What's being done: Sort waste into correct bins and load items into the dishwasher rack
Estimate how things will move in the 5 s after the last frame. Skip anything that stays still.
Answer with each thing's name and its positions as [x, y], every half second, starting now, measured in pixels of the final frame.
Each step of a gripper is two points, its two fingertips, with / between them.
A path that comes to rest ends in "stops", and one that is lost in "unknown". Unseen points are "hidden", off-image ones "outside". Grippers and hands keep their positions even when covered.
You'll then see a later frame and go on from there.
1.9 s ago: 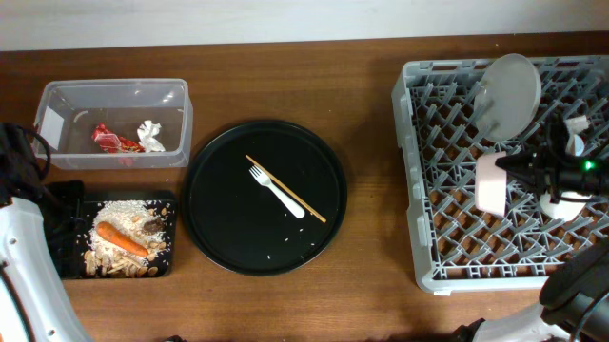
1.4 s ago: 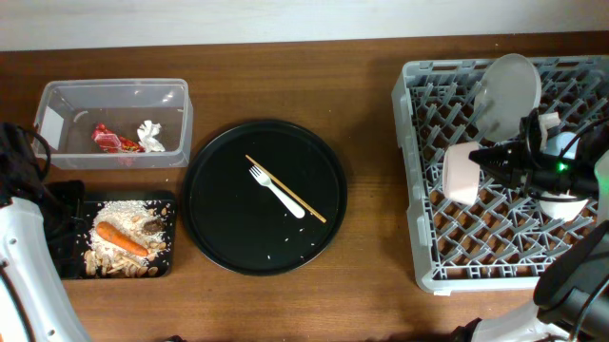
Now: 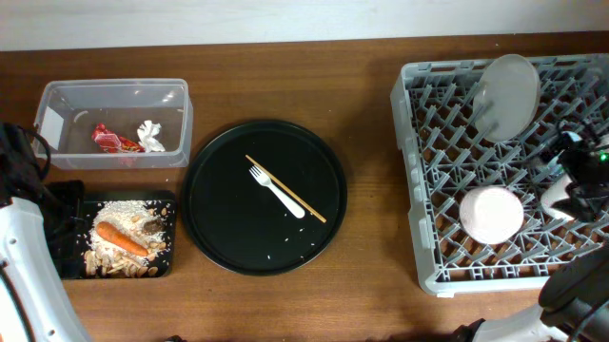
wooden chopstick: [285, 189] [285, 189] [285, 189] [285, 189] [285, 189] [288, 186] [298, 177] [315, 159] hidden hidden hidden
robot's right gripper: [524, 163]/[550, 202] [494, 139]/[532, 173] [301, 166]/[334, 157] [296, 187]/[315, 181] [290, 193]/[305, 187] [291, 196]/[305, 190] [297, 191]/[298, 191] [327, 159]/[328, 159] [436, 121]/[437, 121] [426, 128]/[439, 128] [366, 136]/[398, 133]

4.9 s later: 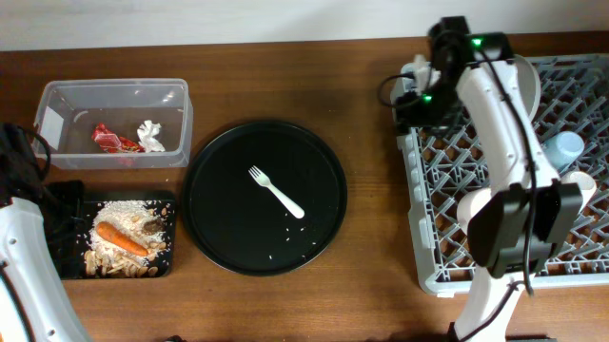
white plastic fork: [277, 192] [277, 192] [277, 192] [277, 192] [277, 192] [281, 193] [322, 146] [406, 106] [434, 110] [420, 122] [420, 122]
robot's right gripper: [392, 133]/[423, 132] [260, 186]/[294, 158] [263, 201]/[290, 176] [266, 195]/[279, 182] [267, 195]/[279, 184] [273, 190]/[275, 188] [298, 147]/[299, 146] [435, 88]/[436, 88] [428, 107]/[441, 106] [398, 111]/[428, 110] [413, 184]/[463, 184]

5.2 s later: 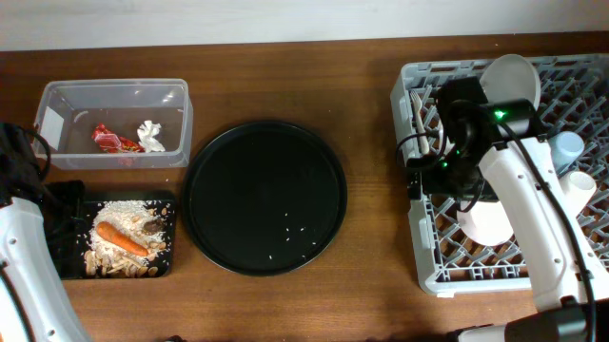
robot's left gripper: [73, 271]/[78, 214] [73, 271]/[78, 214] [74, 271]/[78, 214] [74, 271]/[79, 214] [74, 271]/[79, 214] [74, 271]/[79, 214] [74, 271]/[79, 214] [74, 271]/[79, 214] [73, 246]/[90, 191] [143, 188]/[180, 162] [152, 212]/[196, 202]
robot's right gripper: [413, 195]/[465, 197] [405, 210]/[455, 213] [393, 193]/[440, 189] [420, 201]/[469, 191] [439, 197]/[492, 190] [432, 207]/[481, 205] stops

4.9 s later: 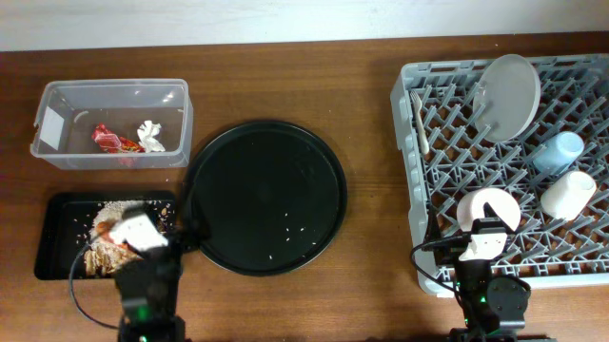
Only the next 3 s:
robot's left gripper: [149, 204]/[193, 192] [157, 228]/[203, 220] [150, 219]/[200, 216] stops

